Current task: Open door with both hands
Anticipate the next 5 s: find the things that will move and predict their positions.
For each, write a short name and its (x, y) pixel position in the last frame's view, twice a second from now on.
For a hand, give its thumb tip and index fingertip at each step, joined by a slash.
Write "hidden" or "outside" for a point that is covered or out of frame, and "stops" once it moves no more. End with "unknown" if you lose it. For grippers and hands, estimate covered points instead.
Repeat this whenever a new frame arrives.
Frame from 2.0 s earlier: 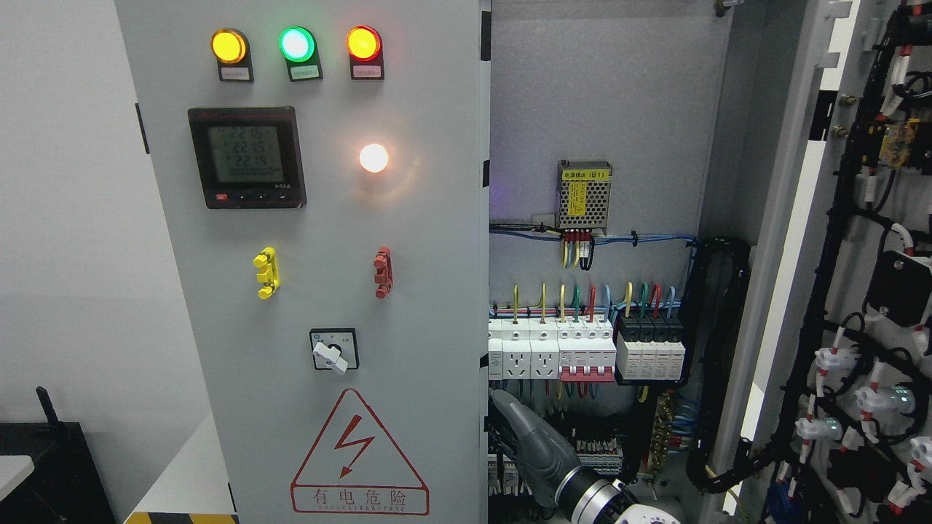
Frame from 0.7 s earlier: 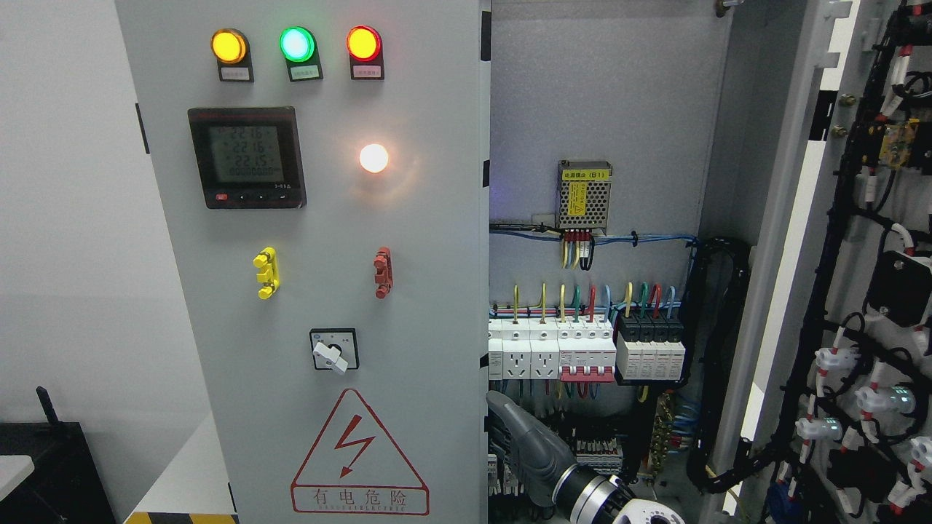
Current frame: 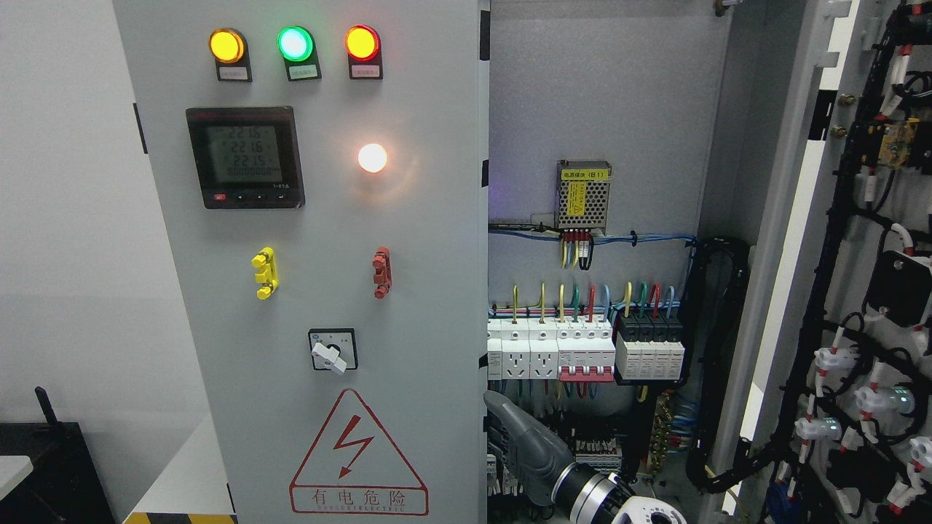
grey cabinet door with indicator lamps and meter: (328, 262) (328, 263) (325, 266) (323, 268) (322, 269) (321, 270) (318, 272) (314, 274) (309, 278) (303, 281) (297, 283)
right robot hand: (485, 394)/(463, 413) (482, 397)/(463, 421) (483, 398)/(463, 428) (483, 401)/(463, 435) (478, 407)/(461, 441) (475, 411)/(459, 448) (475, 419)/(458, 457) (475, 430)/(455, 469) (472, 442)/(450, 483) (466, 455)/(444, 496) (454, 471)/(436, 511)

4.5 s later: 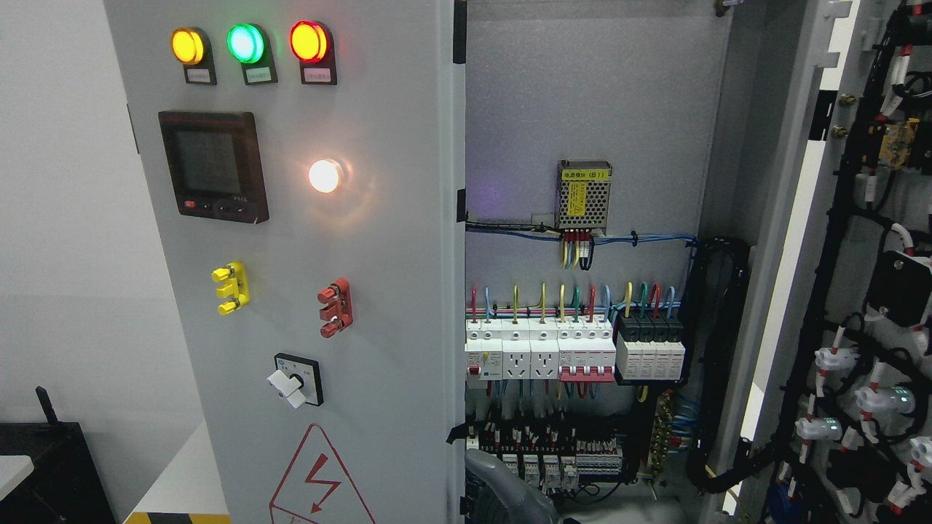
grey cabinet door with indicator lamps and meter: (303, 281) (297, 283) (290, 285) (283, 288) (280, 288) (280, 288) (269, 291) (256, 294) (240, 296) (223, 299) (210, 300)
right robot hand: (466, 456)/(444, 496) (454, 471)/(436, 511) (443, 486)/(427, 520) (434, 501)/(417, 523) (439, 501)/(416, 519) (442, 502)/(414, 511) (437, 514)/(401, 514) outside outside outside outside

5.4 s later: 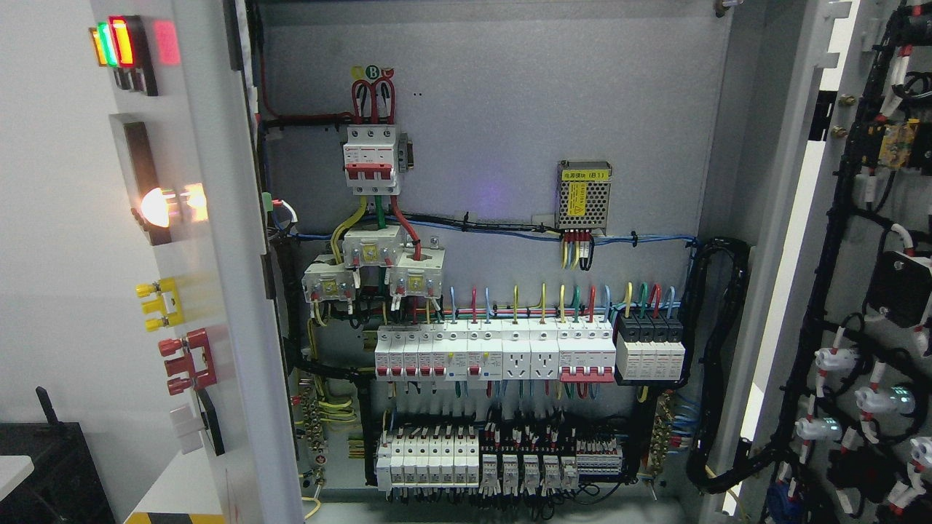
grey cabinet door with indicator lamps and meter: (204, 300) (191, 301) (176, 301) (150, 301) (123, 301) (98, 299) (78, 298) stops
robot's right hand: outside outside outside outside outside outside outside outside outside outside (316, 522)

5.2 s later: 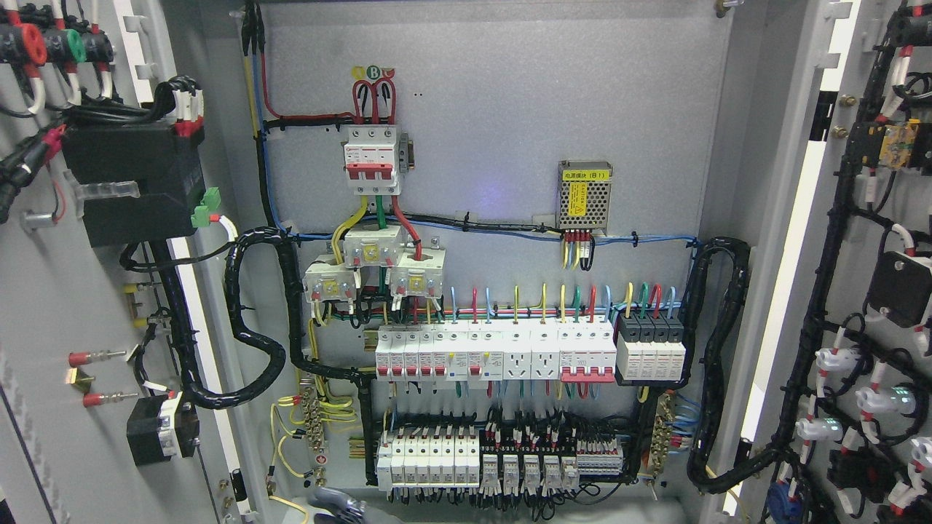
grey cabinet door with indicator lamps and meter: (71, 298) (71, 298) (71, 298) (71, 298) (71, 298) (71, 298) (71, 298) (68, 297) (46, 295) (15, 292) (0, 289)
right robot hand: (316, 518)/(309, 498) outside outside outside outside outside outside (766, 515)/(773, 486) (767, 513)/(774, 487) (792, 512)/(797, 491) outside

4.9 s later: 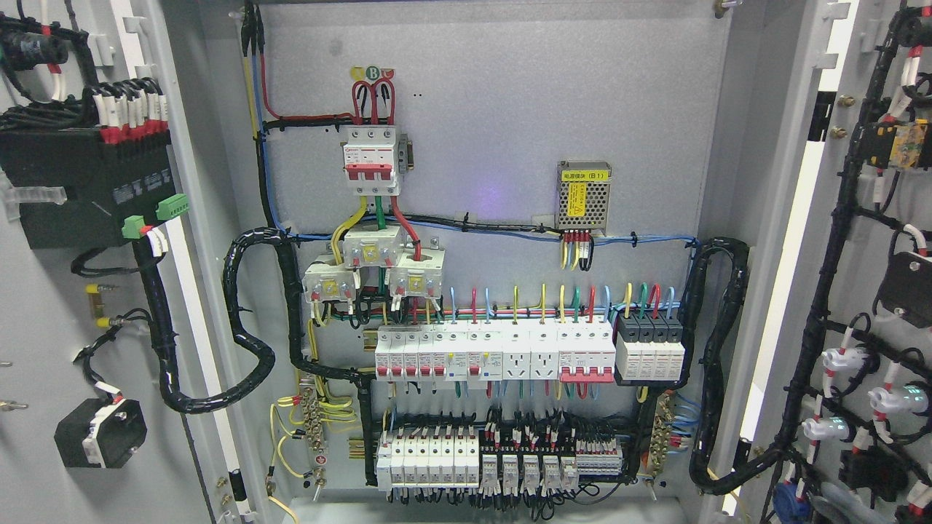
grey cabinet door with indicator lamps and meter: (0, 290) (0, 287) (0, 284) (0, 280) (0, 276) (0, 272) stops
grey cabinet door with wired switches: (894, 291) (896, 291) (899, 291) (903, 290) (907, 290) (910, 290) (913, 290) stops

